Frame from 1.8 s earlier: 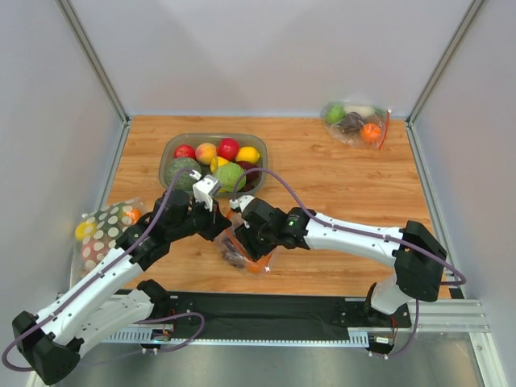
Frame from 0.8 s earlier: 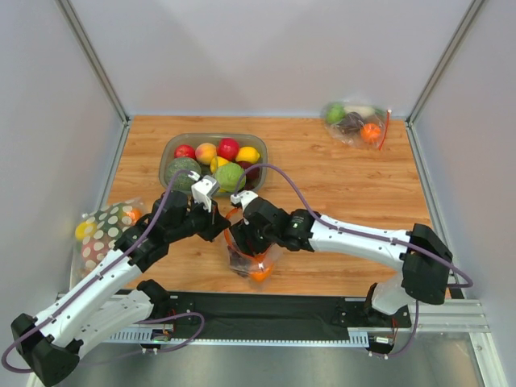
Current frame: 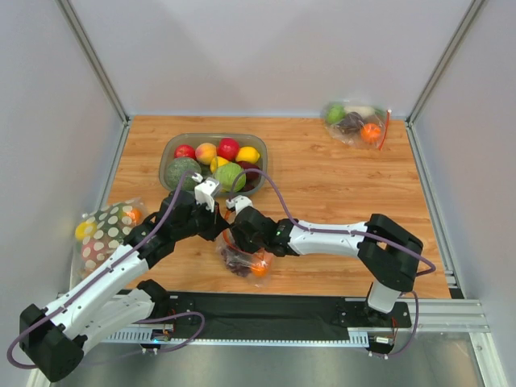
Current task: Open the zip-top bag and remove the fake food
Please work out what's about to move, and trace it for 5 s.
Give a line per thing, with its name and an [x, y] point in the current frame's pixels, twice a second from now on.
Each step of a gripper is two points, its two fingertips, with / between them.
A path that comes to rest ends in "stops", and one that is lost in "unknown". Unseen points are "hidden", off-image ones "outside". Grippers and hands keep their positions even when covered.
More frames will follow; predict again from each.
clear zip-top bag with orange zipper: [246, 250] [248, 244] [249, 246] [260, 243] [252, 252] [253, 256] [256, 258] [261, 256] [264, 240] [267, 231] [267, 231]
bunch of purple grapes: [238, 260] [239, 252] [239, 252] [249, 248] [240, 256] [240, 259] [243, 260] [250, 255] [255, 242] [258, 235] [257, 235]
fake orange fruit: [259, 267] [260, 267] [257, 271] [266, 265] [252, 278] [252, 281] [256, 282] [260, 279] [261, 266] [263, 258] [262, 258]
robot's left gripper: [229, 225]/[229, 225] [232, 224]/[232, 224] [229, 221]/[229, 221] [237, 219]/[237, 219] [238, 219]/[245, 224] [241, 224]/[250, 232] [245, 231]/[251, 236] [246, 227]/[246, 227] [233, 205]/[249, 216] [228, 228]/[245, 239] [236, 227]/[251, 237]
robot's right gripper: [238, 246]/[245, 241] [243, 239]/[244, 239] [250, 244]/[250, 244] [256, 238]/[256, 237] [248, 246]/[248, 246] [247, 248]/[248, 248] [249, 250]/[250, 250] [254, 245]/[254, 245] [263, 228]/[263, 228] [264, 224]/[265, 224] [261, 227]/[261, 227]

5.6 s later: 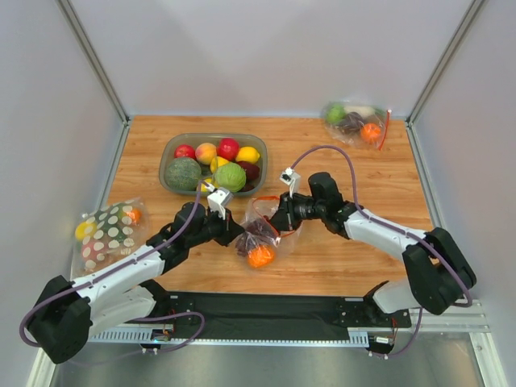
clear zip-top bag with orange zipper: [268, 231] [268, 220] [269, 212] [268, 207] [264, 203] [263, 203] [257, 203] [241, 202] [210, 191] [209, 193] [217, 196]
bunch of purple grapes: [257, 235] [269, 219] [277, 204] [275, 194] [259, 190] [257, 186] [257, 179] [263, 168] [260, 155] [254, 156] [249, 153]
fake orange fruit: [260, 256] [265, 244] [269, 233] [269, 224] [265, 221] [266, 222] [260, 224] [244, 228] [217, 223] [216, 226] [222, 228]
robot's left gripper: [243, 228]/[243, 228] [242, 227]/[242, 227] [243, 226]/[243, 226] [246, 222]/[246, 222] [247, 220]/[247, 220] [245, 223]/[245, 223] [240, 236]/[240, 236] [231, 234]/[231, 234] [211, 228]/[211, 228] [213, 230]/[213, 230] [219, 232]/[219, 232]
robot's right gripper: [265, 226]/[265, 226] [272, 214]/[273, 214] [283, 196]/[283, 196] [280, 182]/[280, 182] [262, 182]/[262, 182] [262, 172]/[262, 172] [270, 162]/[270, 162] [279, 157]/[279, 157] [270, 139]/[271, 139] [262, 142]/[263, 142] [242, 148]/[245, 147]

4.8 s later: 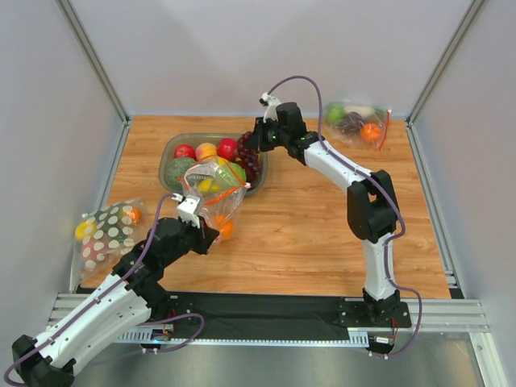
clear zip-top bag with orange zipper: [216, 196] [218, 196] [218, 197] [232, 203] [252, 210] [258, 216] [257, 221] [253, 224] [250, 228] [249, 231] [252, 223]
fake orange fruit: [222, 228] [223, 229] [224, 230] [233, 236] [246, 238] [249, 241] [246, 241] [243, 239] [242, 236] [245, 230] [249, 223]
robot's left gripper: [218, 231]/[218, 231] [220, 232]/[220, 232] [220, 232]/[220, 232] [229, 238]/[229, 238] [242, 243]/[242, 243] [244, 247]/[244, 247] [236, 241]/[236, 241] [230, 242]/[230, 242] [230, 245]/[230, 245] [232, 247]/[232, 247] [232, 237]/[232, 237]
robot's right gripper: [247, 144]/[248, 144] [237, 158]/[250, 154] [241, 148]/[255, 143] [265, 145]/[280, 136] [256, 192]/[262, 184] [253, 203]/[260, 199] [251, 226]/[258, 221] [240, 233]/[251, 226] [238, 236]/[251, 228] [236, 240]/[246, 233] [243, 232]/[255, 225]

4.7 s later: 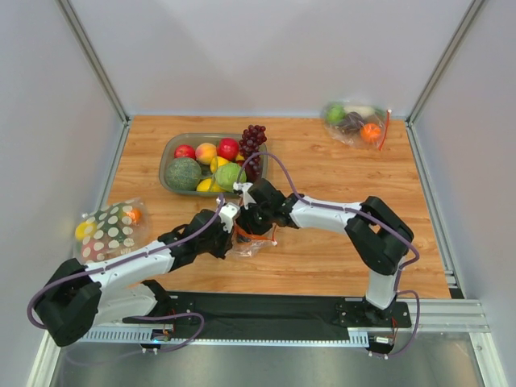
clear zip-top bag with orange zipper: [251, 231] [252, 215] [258, 214] [255, 211] [253, 209] [263, 222] [267, 228] [268, 228] [269, 228] [270, 228] [271, 222]
fake orange fruit: [248, 226] [249, 219] [255, 222] [253, 216] [253, 212] [265, 225] [270, 228] [276, 229] [285, 228] [295, 219] [293, 201]
robot's left gripper: [231, 245]/[231, 245] [231, 236]/[231, 236] [232, 234]/[232, 234] [242, 231]/[242, 231] [241, 233]/[241, 233] [235, 241]/[235, 241] [236, 246]/[236, 246] [237, 247]/[237, 247] [238, 248]/[238, 248] [235, 248]/[235, 248] [230, 232]/[245, 243]
robot's right gripper: [238, 240]/[250, 233] [246, 228]/[258, 220] [252, 229]/[260, 223] [243, 224]/[245, 219] [247, 217]/[251, 211] [261, 233]/[269, 226] [263, 235]/[275, 231] [264, 233]/[281, 227] [274, 230]/[292, 224] [281, 228]/[299, 221] [286, 210]/[303, 203]

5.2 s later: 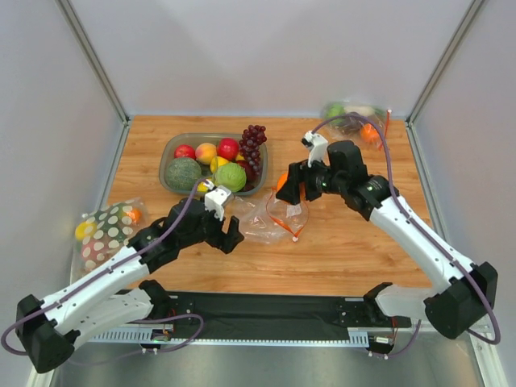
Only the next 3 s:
fake orange fruit: [290, 186] [249, 150] [211, 163] stops
robot's left gripper: [224, 222]/[243, 236] [175, 188]/[204, 193] [170, 188]/[199, 192] [170, 190]/[199, 193] [171, 190]/[199, 194] [170, 188]/[198, 193] [165, 187]/[194, 190]
robot's right gripper: [277, 195]/[293, 188] [237, 156]/[252, 150] [200, 160]/[216, 152] [203, 163]/[221, 155] [211, 141]/[232, 132] [291, 170]/[316, 163] [341, 192]/[372, 192]

